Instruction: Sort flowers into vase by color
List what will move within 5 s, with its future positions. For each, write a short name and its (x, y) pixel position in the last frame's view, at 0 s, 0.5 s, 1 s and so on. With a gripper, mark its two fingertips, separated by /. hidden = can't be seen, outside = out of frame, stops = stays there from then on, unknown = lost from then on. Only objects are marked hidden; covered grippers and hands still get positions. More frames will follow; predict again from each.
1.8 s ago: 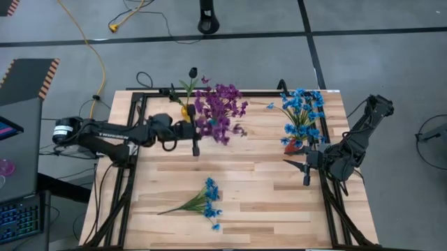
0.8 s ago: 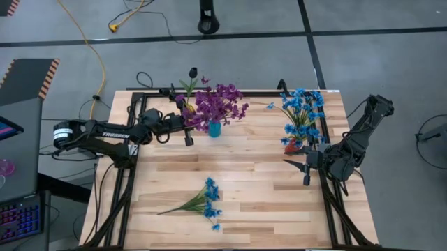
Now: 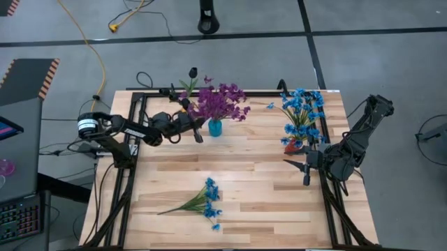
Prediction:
purple flower bunch: (209, 109) (210, 107) (209, 109) (202, 113) stops
robot's left gripper: (213, 113)/(213, 113) (212, 112)/(213, 114) (211, 112)/(214, 117) (211, 112)/(216, 122) (207, 117)/(212, 128) (197, 125)/(201, 137) (189, 134)/(192, 144) (190, 171)/(190, 181) (196, 196)/(195, 208) (195, 202)/(196, 215) (192, 199)/(194, 212)
robot's right gripper: (284, 160)/(285, 153) (284, 160)/(285, 153) (284, 160)/(285, 153) (284, 160)/(285, 153) (284, 160)/(285, 153) (284, 160)/(285, 153) (284, 160)/(285, 153) (284, 160)/(285, 153) (284, 162)/(284, 155) (282, 169)/(282, 162) (278, 174)/(278, 168)

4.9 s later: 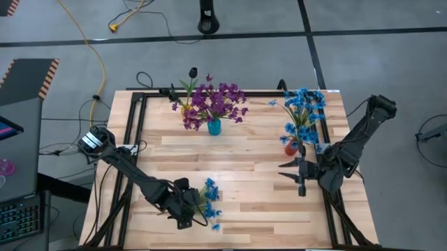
small blue flower bunch: (200, 203) (200, 203) (200, 203) (201, 202) (204, 200) (219, 197) (231, 189) (244, 178) (250, 172) stops
robot's left gripper: (193, 199)/(195, 212) (191, 200)/(193, 213) (191, 199)/(193, 212) (193, 198)/(196, 211) (198, 201)/(200, 207) (215, 201)/(215, 201) (228, 194)/(228, 194) (243, 183)/(243, 183) (251, 176)/(251, 176) stops
robot's right gripper: (279, 173)/(279, 166) (275, 178)/(275, 171) (274, 182)/(274, 175) (281, 196)/(280, 189) (282, 197)/(280, 190) (282, 197)/(280, 190) (279, 195)/(277, 183) (278, 194)/(276, 181) (272, 188)/(272, 175) (260, 188)/(261, 175) (248, 188)/(250, 175)

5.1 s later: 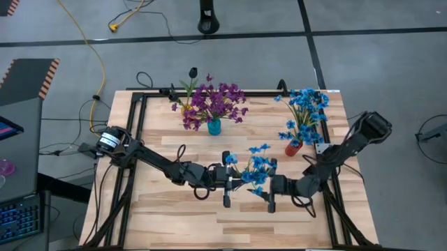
small blue flower bunch: (252, 172) (253, 172) (254, 173) (267, 172) (281, 161) (294, 151) (307, 140) (306, 143) (305, 146) (299, 145) (287, 148)
robot's left gripper: (252, 178)/(252, 179) (252, 179)/(252, 179) (252, 179)/(253, 180) (253, 177)/(252, 187) (252, 177)/(252, 190) (252, 177)/(252, 191) (251, 178)/(251, 191) (251, 178)/(251, 191) (250, 178)/(250, 192) (251, 177)/(251, 190) (251, 174)/(251, 187)
robot's right gripper: (247, 189)/(248, 176) (242, 184)/(243, 172) (242, 181)/(242, 178) (255, 177)/(255, 175) (279, 165)/(280, 164) (283, 162)/(284, 161) (296, 142)/(296, 141) (296, 151)/(296, 150) (296, 155)/(296, 153) (295, 147)/(295, 146) (285, 147)/(285, 145)

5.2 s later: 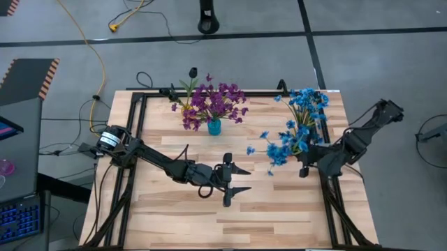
small blue flower bunch: (282, 151) (283, 152) (284, 152) (284, 150) (285, 146) (285, 144) (284, 144) (283, 143) (283, 141) (287, 139) (288, 138)
robot's right gripper: (284, 148)/(284, 146) (287, 148)/(287, 146) (286, 149)/(286, 147) (287, 146)/(287, 145) (290, 145)/(290, 144) (289, 142)/(289, 140) (288, 143)/(288, 141) (288, 140)/(288, 139) (288, 141)/(288, 140) (290, 137)/(291, 136) (292, 138)/(292, 137)

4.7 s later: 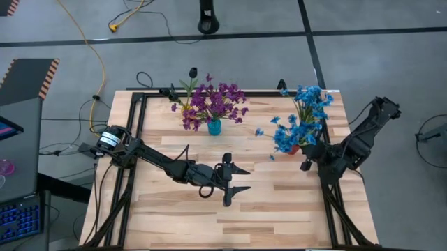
small blue flower bunch: (288, 138) (288, 137) (289, 137) (290, 135) (291, 132) (292, 130) (293, 128) (293, 129) (293, 135) (291, 141) (285, 144)
large blue flower bunch: (308, 112) (309, 112) (309, 112) (309, 112) (309, 113) (307, 115) (306, 117) (305, 118) (302, 121) (296, 124) (286, 128)
red vase: (295, 146) (295, 146) (295, 146) (295, 146) (294, 147) (294, 148) (293, 149) (293, 150) (295, 156) (297, 162) (300, 166)
robot's right gripper: (292, 138)/(292, 136) (292, 138)/(292, 136) (292, 138)/(292, 137) (291, 136)/(292, 135) (291, 134)/(292, 133) (292, 136)/(293, 135) (292, 140)/(293, 139) (292, 143)/(293, 142) (291, 146)/(295, 141) (292, 155)/(296, 146) (290, 158)/(294, 151)

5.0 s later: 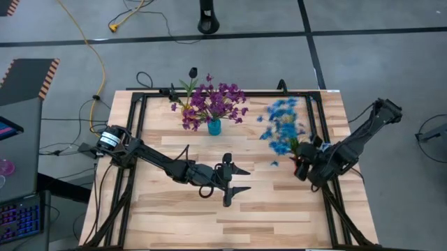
small blue flower bunch: (285, 144) (274, 153) (272, 155) (272, 155) (272, 155) (272, 155) (272, 155) (272, 155) (274, 151) stops
large blue flower bunch: (286, 128) (273, 145) (271, 148) (271, 148) (271, 148) (271, 148) (271, 148) (271, 148) (275, 145) stops
red vase: (300, 166) (307, 178) (309, 180) (310, 181) (310, 181) (310, 182) (310, 182) (310, 182) (306, 185) stops
robot's right gripper: (290, 158)/(294, 151) (292, 155)/(292, 155) (290, 165)/(293, 159) (289, 164)/(296, 155) (290, 167)/(296, 157) (293, 169)/(299, 160) (294, 173)/(300, 163) (295, 173)/(300, 164) (296, 171)/(298, 167) (295, 171)/(297, 168) (293, 173)/(298, 165)

